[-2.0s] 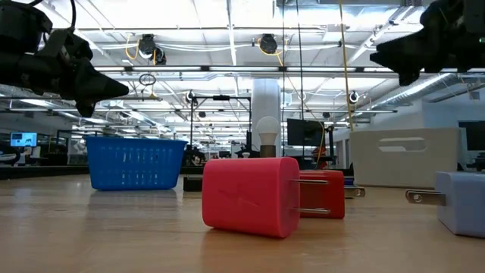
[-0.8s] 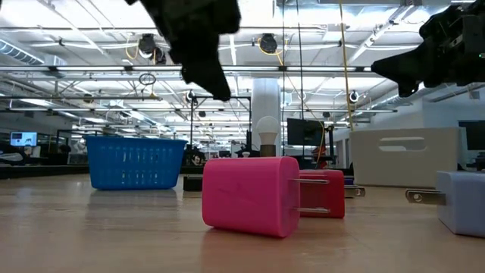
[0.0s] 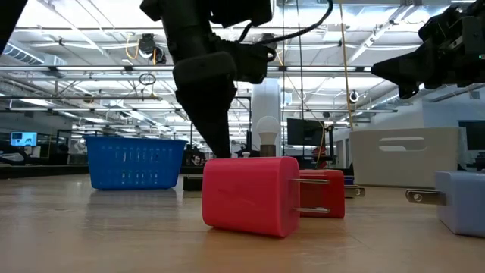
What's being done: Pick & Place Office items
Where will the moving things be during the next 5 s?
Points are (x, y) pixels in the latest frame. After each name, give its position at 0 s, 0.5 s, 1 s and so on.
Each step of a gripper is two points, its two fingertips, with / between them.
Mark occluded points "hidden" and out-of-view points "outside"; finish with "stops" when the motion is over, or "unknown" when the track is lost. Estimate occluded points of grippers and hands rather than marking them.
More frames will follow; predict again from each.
black charger: (207, 184) (203, 182) (203, 182) (209, 166) (223, 127) (210, 47) (164, 35) (146, 78) (151, 126) (146, 157) (140, 173)
robot's left gripper: (226, 155)/(229, 157) (221, 178)/(224, 182) (227, 173)/(223, 178) (221, 184)/(215, 189) (231, 168)/(228, 169) (229, 24)/(225, 15) (167, 40)/(162, 29) (154, 66)/(151, 56) (168, 131)/(169, 128) (152, 166)/(152, 167) (153, 164)/(152, 166)
robot's right gripper: (372, 74)/(370, 75) (370, 78)/(369, 80) (370, 81)/(368, 83) (369, 81)/(368, 83) (369, 85)/(368, 87) stops

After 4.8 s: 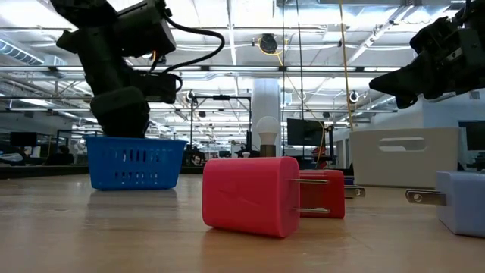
black charger: (139, 168) (140, 178) stops
robot's left gripper: (152, 167)/(152, 168) (164, 124)/(162, 119) (146, 46)/(146, 40) (131, 51)/(131, 51) (129, 58)/(129, 58) (129, 59)/(129, 59) (128, 62)/(127, 61) (126, 65)/(126, 63) (123, 63)/(123, 61) (115, 69)/(114, 68) (110, 79)/(109, 77)
robot's right gripper: (369, 89)/(368, 90) (369, 89)/(368, 90) (370, 91)/(368, 92) (370, 91)/(368, 92) (370, 91)/(368, 93) (370, 91)/(368, 93) (379, 61)/(376, 63) (372, 56)/(372, 56) (394, 37)/(394, 37) (425, 29)/(410, 45) (457, 74)/(434, 128)

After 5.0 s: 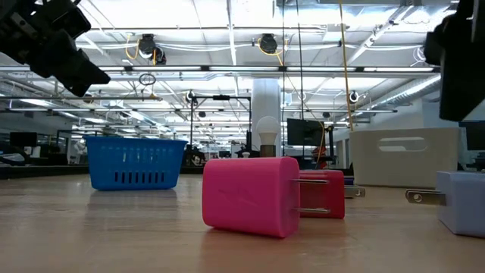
lavender charger: (465, 203) (463, 202) (461, 201) (388, 81) (354, 20) (371, 58) (382, 100) (393, 142) (396, 155) hidden hidden
robot's left gripper: (110, 79)/(109, 77) (108, 79)/(106, 77) (108, 78)/(107, 77) (108, 78)/(106, 77) (113, 73)/(112, 71) (119, 73)/(118, 71) (120, 73)/(119, 71) (119, 73)/(118, 71) (118, 76)/(117, 74) (127, 64)/(126, 63) (181, 76)/(181, 75)
robot's right gripper: (457, 74)/(434, 128) outside/(461, 202) outside/(465, 229) (364, 70)/(348, 100) (350, 1)/(341, 24) (370, 45)/(361, 60) (381, 123)/(385, 124) (391, 155)/(394, 152) (393, 156)/(397, 154) (346, 24)/(339, 44) (369, 36)/(367, 37)

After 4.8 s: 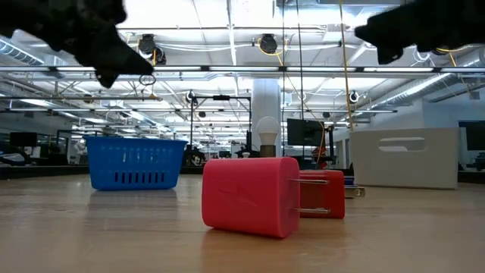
dark purple charger: (339, 185) (339, 185) (339, 185) (339, 185) (339, 185) (339, 185) (299, 110) (259, 36) (210, 15) (156, 31) (112, 46)
robot's left gripper: (156, 69)/(156, 68) (245, 63)/(245, 62) (321, 105)/(326, 97) (335, 144)/(337, 146) (337, 162)/(336, 168) (333, 181)/(333, 191) (334, 177)/(331, 185) (304, 44)/(295, 34) (189, 3)/outside (135, 40)/(119, 12) (121, 61)/(113, 41)
robot's right gripper: (360, 27)/(351, 35) (379, 44)/(377, 45) (379, 51)/(379, 52) (379, 57)/(379, 57) (379, 57)/(379, 57) (379, 60)/(379, 61) (379, 60)/(379, 61) (376, 61)/(376, 61) (393, 44)/(392, 44) (368, 68)/(368, 68) (350, 93)/(350, 93)

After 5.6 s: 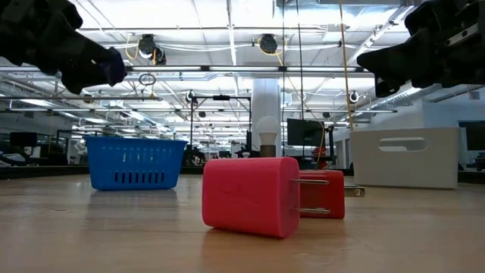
dark purple charger: (113, 66) (125, 106) (137, 146) (135, 162) hidden hidden hidden hidden hidden hidden hidden
robot's left gripper: (123, 75)/(114, 57) (138, 83)/(138, 68) (147, 141)/(150, 139) (143, 163)/(148, 164) (147, 152)/(150, 151) (141, 28)/(139, 24) (117, 41)/(116, 41) (115, 64)/(115, 64) (113, 74)/(113, 73) stops
robot's right gripper: (358, 75)/(358, 75) (352, 79)/(352, 79) (352, 82)/(352, 82) (352, 83)/(352, 83) (352, 83)/(352, 83) (352, 87)/(352, 87) (352, 86)/(352, 86) (357, 78)/(357, 78) (347, 57)/(347, 57) (323, 59)/(323, 59) (328, 99)/(304, 114)

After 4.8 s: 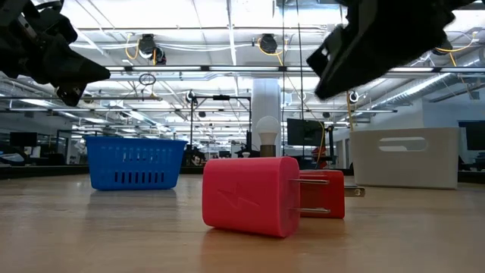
red charger: (307, 193) (307, 193) (307, 193) (305, 193) (306, 158) hidden (376, 22) (366, 60) (366, 101) (395, 146) (395, 149)
robot's left gripper: (110, 74)/(109, 73) (110, 75)/(109, 73) (110, 75)/(109, 74) (109, 80)/(108, 78) (108, 84)/(107, 82) stops
robot's right gripper: (320, 98)/(313, 101) (308, 109)/(279, 128) (313, 180)/(294, 177) (304, 206)/(290, 195) (317, 136)/(297, 142) outside (385, 25)/(366, 42) (356, 44)/(347, 57) (367, 105)/(368, 106) (390, 151)/(390, 147) (381, 145)/(380, 142)

